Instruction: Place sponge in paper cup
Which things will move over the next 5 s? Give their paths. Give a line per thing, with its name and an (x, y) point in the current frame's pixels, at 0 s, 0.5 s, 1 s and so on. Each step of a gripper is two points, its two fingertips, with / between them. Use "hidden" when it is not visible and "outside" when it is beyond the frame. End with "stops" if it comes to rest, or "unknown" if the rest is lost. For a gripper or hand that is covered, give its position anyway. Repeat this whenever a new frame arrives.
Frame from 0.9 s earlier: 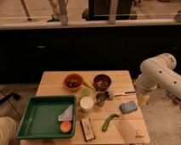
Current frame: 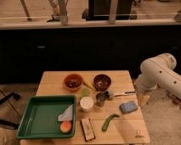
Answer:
robot's right gripper: (140, 106)/(134, 85) (140, 106)/(134, 85) (140, 108)/(133, 88) (140, 109)/(131, 89) (138, 110)/(129, 91) (136, 112)/(127, 93) (134, 114)/(124, 95) (132, 116)/(122, 98) (132, 117)/(121, 99) (131, 118)/(121, 100) (131, 119)/(120, 101)

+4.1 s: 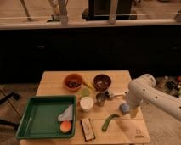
robot's right gripper: (132, 117)/(121, 99) (131, 118)/(121, 100) (131, 119)/(120, 102) (130, 119)/(120, 102) (131, 119)/(120, 103) (131, 119)/(120, 103) (131, 119)/(120, 103) (131, 119)/(120, 103) (131, 119)/(121, 103) stops

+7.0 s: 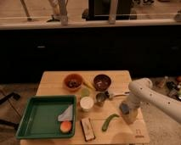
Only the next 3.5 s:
blue sponge: (128, 107) (128, 107) (128, 107) (128, 109) (129, 110) (130, 110) (130, 111) (130, 111)
robot's right gripper: (132, 121)/(122, 105) (132, 121)/(122, 105) (132, 121)/(122, 105) (132, 121)/(122, 105) (133, 120)/(123, 103) (134, 120)/(123, 103) (131, 117)/(125, 108) (128, 113)/(128, 112)

